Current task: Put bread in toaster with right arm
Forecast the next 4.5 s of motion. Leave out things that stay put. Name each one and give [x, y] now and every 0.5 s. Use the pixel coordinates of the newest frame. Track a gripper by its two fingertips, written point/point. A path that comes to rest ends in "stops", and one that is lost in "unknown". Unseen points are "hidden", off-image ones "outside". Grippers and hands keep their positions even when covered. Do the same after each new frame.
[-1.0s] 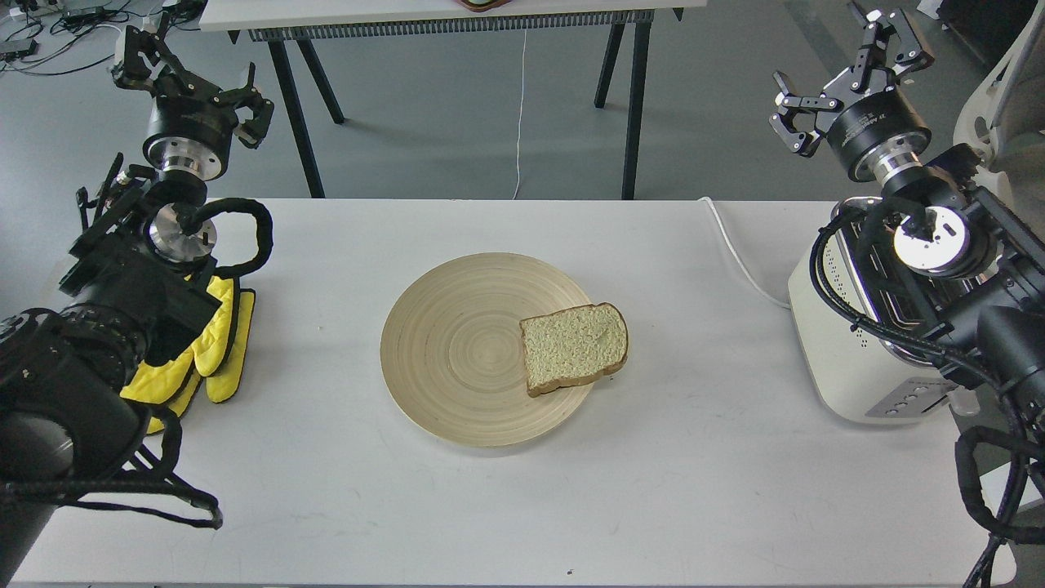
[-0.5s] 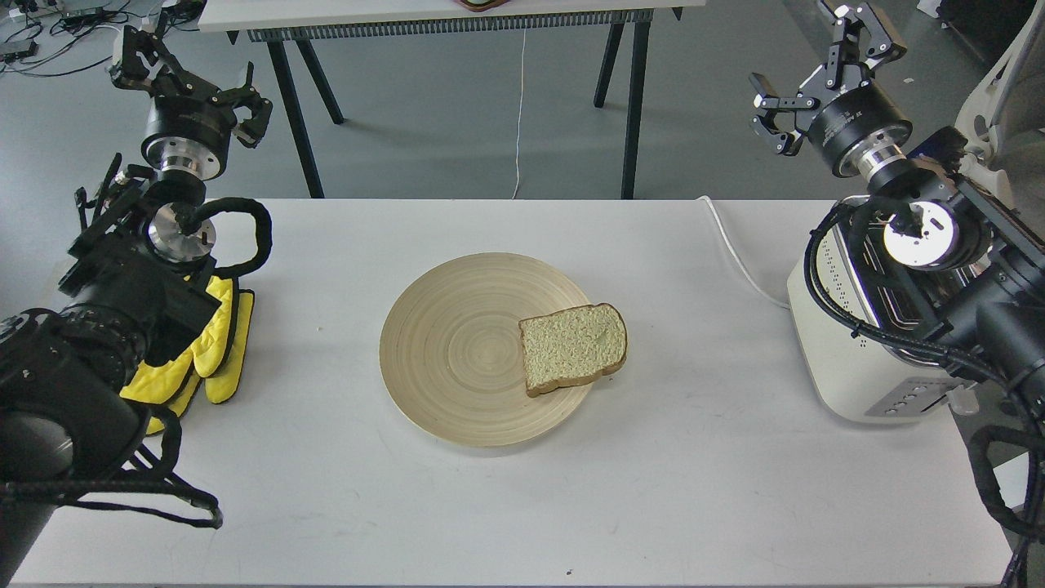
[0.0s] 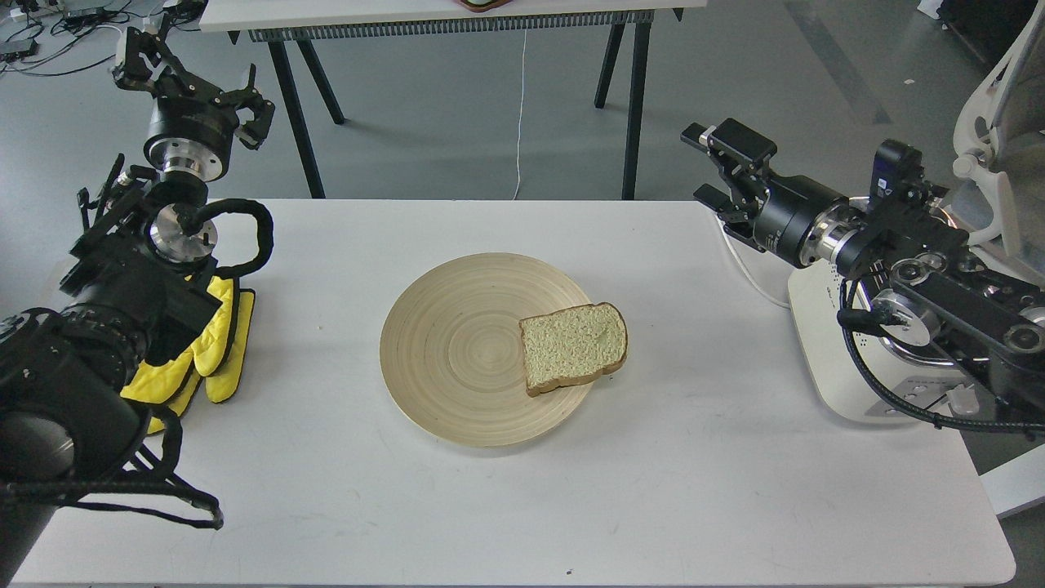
slice of bread: [573, 346] [573, 346] [573, 346] [596, 322] [804, 195] [964, 223] [950, 243] [913, 263] [893, 274] [893, 274]
robot's right gripper: [685, 154]/[700, 203] [630, 297]/[655, 322] [611, 332]/[616, 337] [639, 289]/[639, 290] [901, 145]/[903, 145] [1013, 188]/[1015, 188] [994, 209]/[996, 209] [938, 230]/[1010, 234] [918, 57]/[942, 112] outside/[835, 11]

